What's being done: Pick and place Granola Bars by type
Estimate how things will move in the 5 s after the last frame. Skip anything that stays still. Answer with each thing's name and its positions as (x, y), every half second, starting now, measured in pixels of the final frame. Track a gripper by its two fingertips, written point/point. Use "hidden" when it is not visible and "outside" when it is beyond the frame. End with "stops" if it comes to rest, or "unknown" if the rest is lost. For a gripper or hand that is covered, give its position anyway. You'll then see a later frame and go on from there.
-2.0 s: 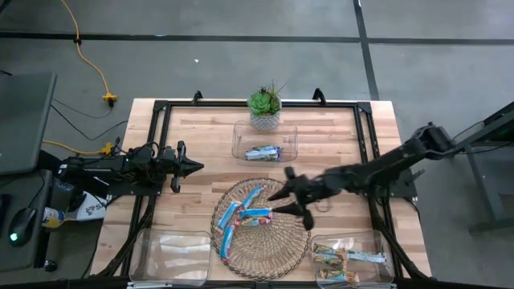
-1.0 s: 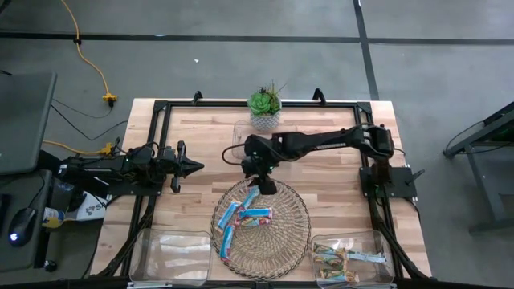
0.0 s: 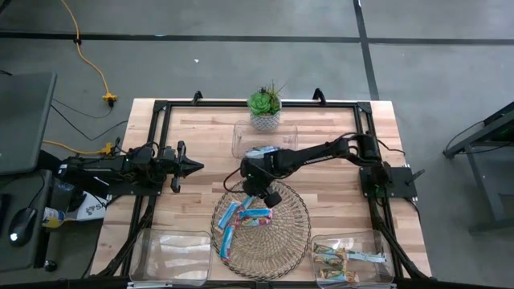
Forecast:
blue granola bar: (252, 197) (252, 197) (252, 198) (250, 198) (246, 197) (235, 199) (212, 206) (202, 220) (196, 236) (190, 251) (191, 251)
right gripper: (247, 192)/(257, 197) (247, 194)/(256, 199) (248, 196)/(255, 200) (247, 197)/(252, 200) (244, 195)/(249, 199) (235, 196)/(238, 202) (216, 201)/(216, 211) (206, 215)/(206, 225) (199, 230)/(198, 241) (191, 246)/(190, 257) (192, 246)/(191, 256)

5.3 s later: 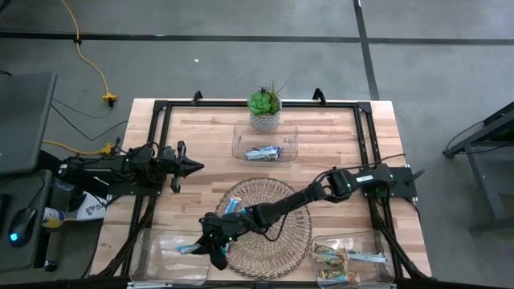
right gripper: (194, 244)/(193, 253) (197, 238)/(195, 247) (199, 231)/(199, 241) (201, 224)/(203, 235) (204, 218)/(208, 230) (210, 216)/(216, 227) (216, 213)/(224, 224) (221, 212)/(230, 222) (222, 213)/(233, 220) stops

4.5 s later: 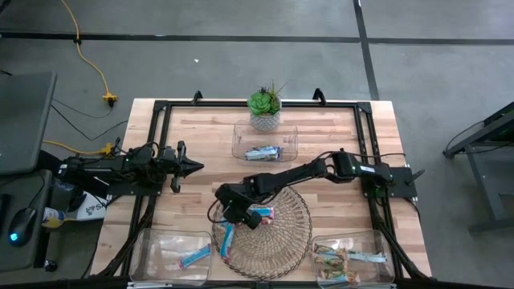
blue granola bar: (229, 212) (229, 212) (229, 212) (229, 212) (228, 212) (226, 210) (220, 207) (217, 198) (241, 171) (287, 161) (335, 182)
right gripper: (223, 213)/(234, 219) (224, 213)/(233, 219) (224, 213)/(232, 218) (224, 212)/(231, 217) (224, 211)/(230, 215) (222, 209)/(228, 214) (218, 205)/(223, 211) (218, 193)/(220, 201) (240, 166)/(239, 177) (288, 155)/(285, 168) (337, 176)/(334, 188)

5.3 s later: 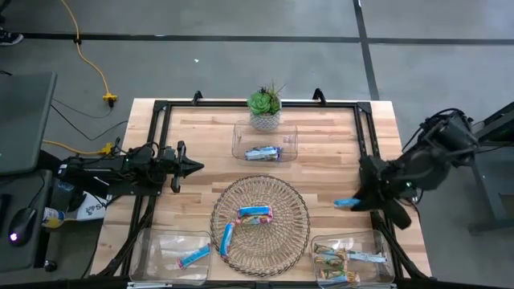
blue granola bar: (351, 202) (353, 225) (356, 248) (351, 267) (339, 266) (339, 262) (343, 260) stops
right gripper: (353, 197)/(351, 210) (354, 220)/(352, 231) (355, 243)/(353, 253) (349, 262)/(348, 271) (339, 261)/(338, 270) (339, 258)/(338, 267) (343, 256)/(341, 264) (346, 254)/(344, 262) (347, 251)/(346, 264) (349, 251)/(351, 267) (321, 232)/(325, 245)

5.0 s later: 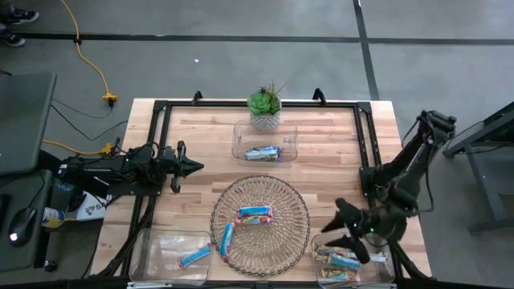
right gripper: (321, 232)/(325, 245) (297, 197)/(299, 212) (276, 198)/(278, 213) (254, 200)/(257, 215) (247, 207)/(249, 220) (247, 214)/(250, 226) (248, 215)/(250, 226) (249, 216)/(250, 227) (250, 219)/(252, 227) stops

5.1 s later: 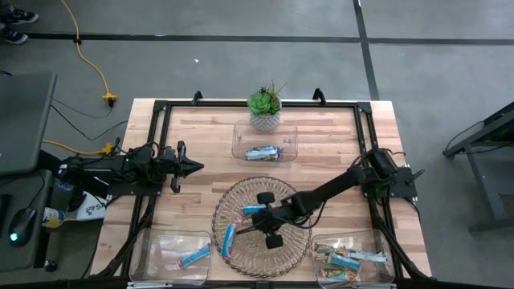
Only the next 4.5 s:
multicoloured granola bar: (254, 222) (247, 225) (233, 228) (214, 214) (190, 235) (185, 252) (186, 243) (187, 242) (186, 246) (186, 249)
right gripper: (252, 219)/(253, 226) (242, 222)/(243, 230) (232, 222)/(227, 233) (219, 211)/(214, 222) (196, 232)/(191, 242) (190, 249)/(187, 259) (190, 240)/(187, 250) (191, 239)/(187, 248) (191, 243)/(188, 253) (192, 246)/(189, 256)

